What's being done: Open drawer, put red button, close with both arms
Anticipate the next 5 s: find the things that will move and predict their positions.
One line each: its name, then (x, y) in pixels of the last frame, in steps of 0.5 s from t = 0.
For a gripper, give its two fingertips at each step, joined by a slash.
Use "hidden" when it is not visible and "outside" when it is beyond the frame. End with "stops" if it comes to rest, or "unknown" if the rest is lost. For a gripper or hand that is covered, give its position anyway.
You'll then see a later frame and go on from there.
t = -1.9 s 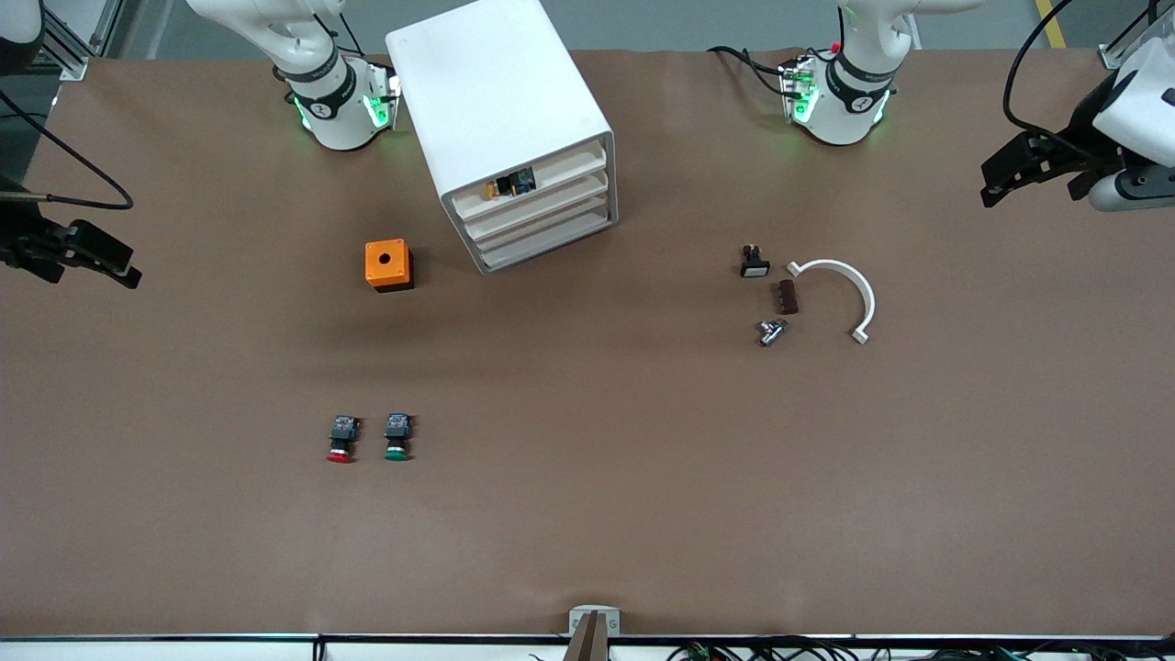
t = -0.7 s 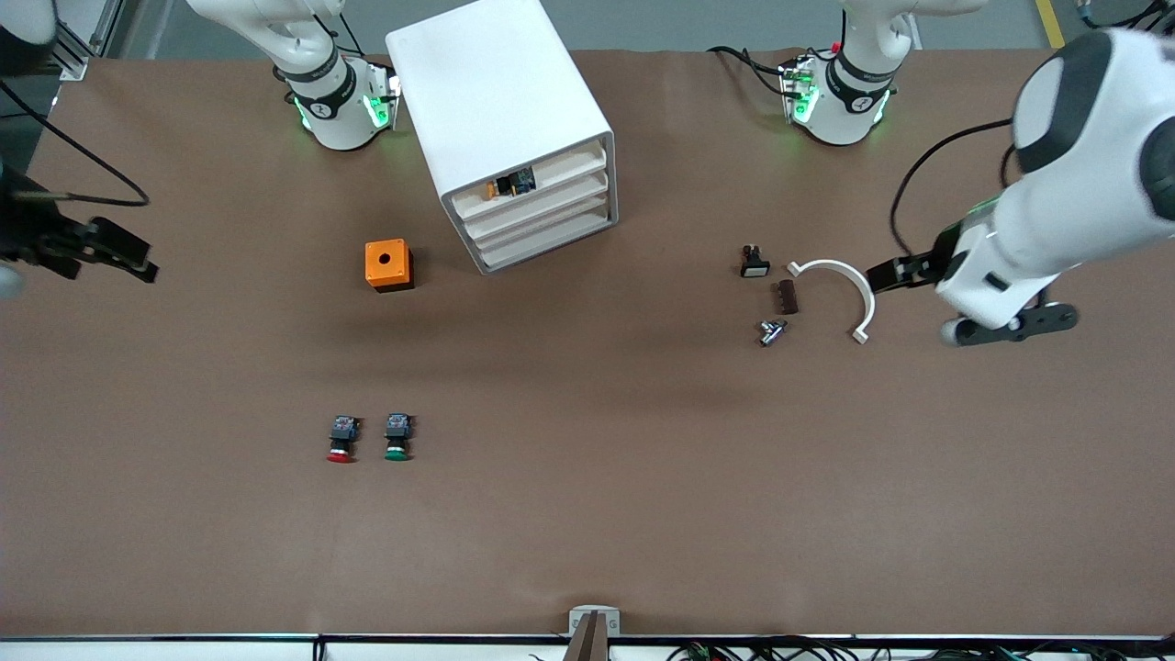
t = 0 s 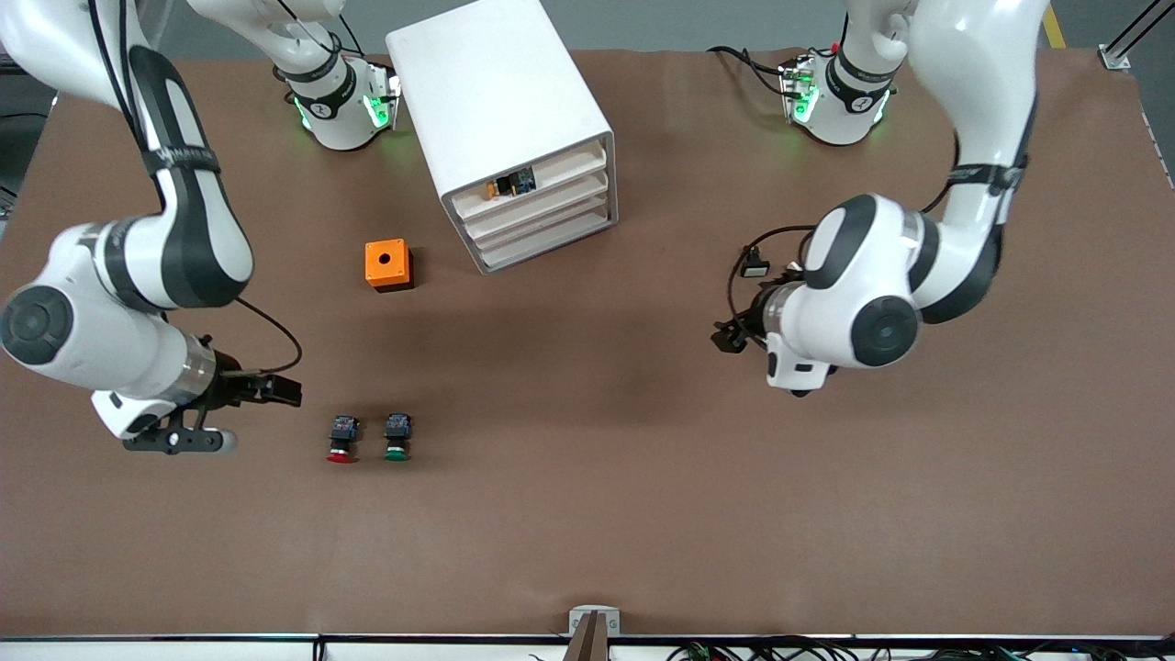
red push button: (341, 439) (341, 439) (342, 439) (346, 439) (344, 431) (367, 400) (414, 351) (463, 311) (519, 288) (559, 276) (566, 279)
white drawer: (523, 176) (523, 176) (523, 176) (523, 176) (523, 176) (528, 186) (536, 203) (544, 219) (550, 232) stops
robot's left gripper: (720, 327)/(761, 290) (661, 314)/(678, 266) (608, 286)/(611, 243) (588, 274)/(579, 246) (567, 239)/(558, 218) (552, 213)/(546, 195) (552, 215)/(550, 210) (586, 269)/(585, 264) (594, 296)/(594, 280) (637, 340)/(635, 299) (665, 355)/(671, 306)
robot's right gripper: (240, 399)/(296, 399) (287, 436)/(335, 438) (313, 436)/(357, 437) (346, 427)/(365, 429) (345, 428)/(365, 431) (353, 377)/(373, 388) (409, 340)/(426, 357) (478, 278)/(491, 300) (545, 256)/(556, 277) (570, 260)/(579, 280) (561, 260)/(579, 299)

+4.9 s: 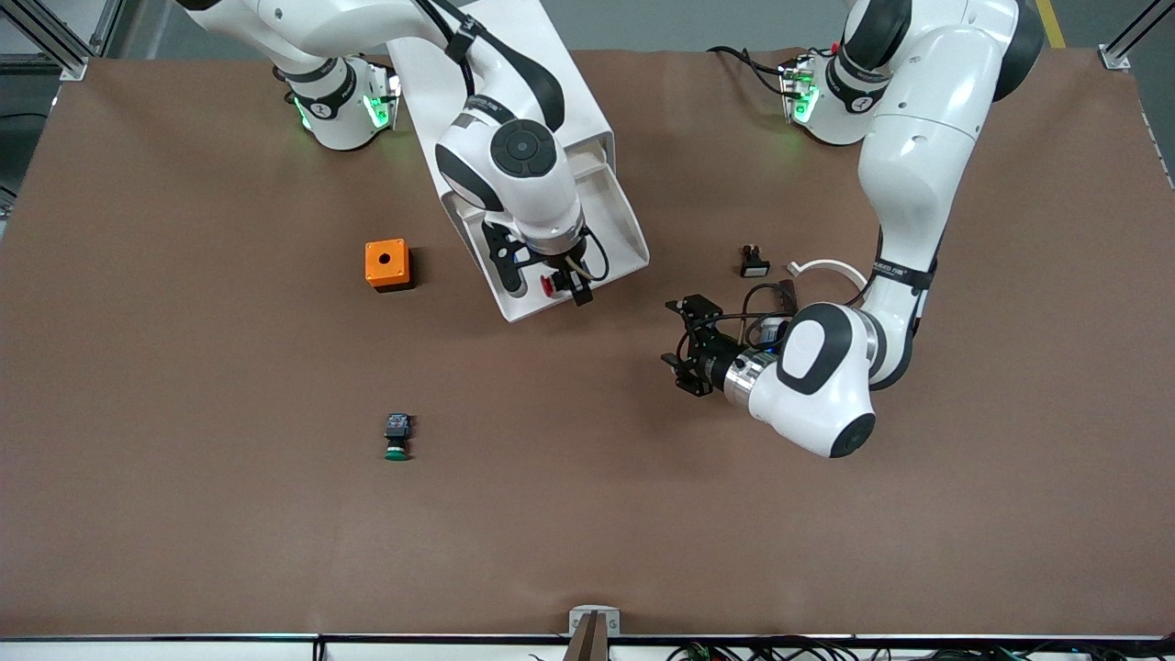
red push button: (566, 279) (566, 279) (566, 279) (566, 279) (560, 274) (539, 226) hidden hidden (529, 202) stops
white drawer: (554, 241) (554, 241) (554, 241) (554, 241) (551, 233) (532, 195) (525, 180) stops
robot's left gripper: (664, 353)/(668, 305) (657, 385)/(667, 333) (626, 381)/(648, 334) (586, 356)/(620, 318) (548, 316)/(587, 286) (514, 273)/(556, 248) (497, 241)/(539, 218) (521, 286)/(562, 258) (630, 358)/(674, 323) (786, 343)/(842, 307) (889, 301)/(954, 268)
robot's right gripper: (567, 260)/(582, 294) (469, 277)/(497, 325) (278, 320)/(330, 354) (96, 351)/(163, 353) (64, 321)/(138, 318) (64, 298)/(138, 298) (57, 289)/(132, 290) (49, 285)/(124, 287) (48, 285)/(123, 287) (51, 276)/(125, 278) (51, 275)/(125, 277)

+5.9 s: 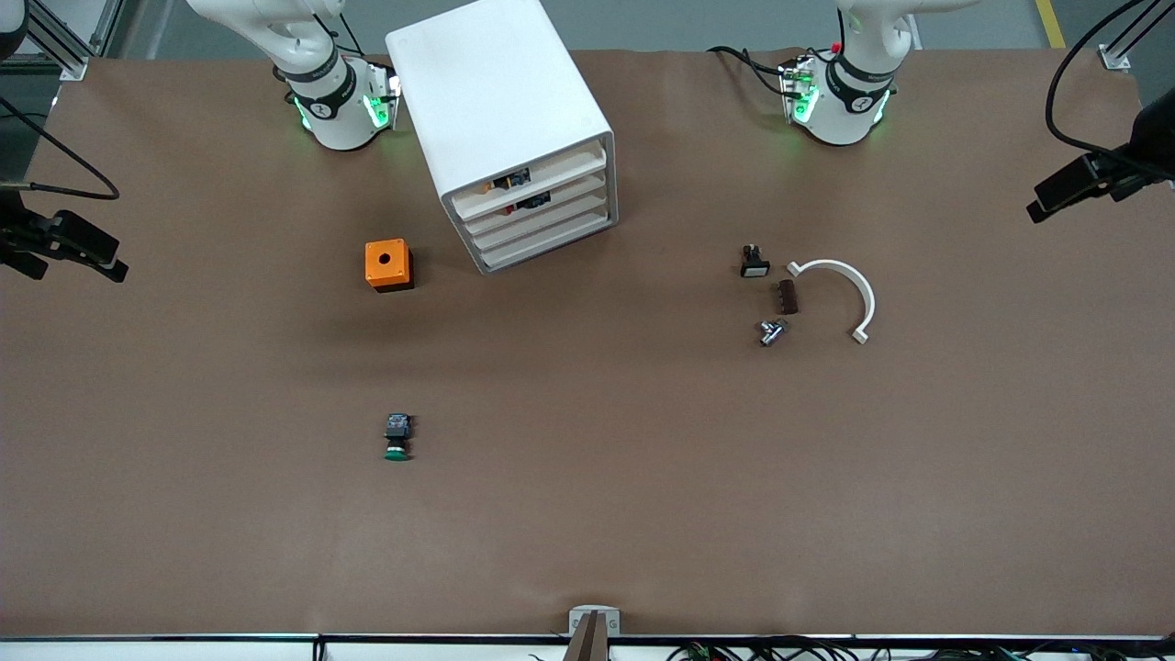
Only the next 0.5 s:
robot's left gripper: (1034, 217)/(1107, 197) (1008, 192)/(1081, 176)

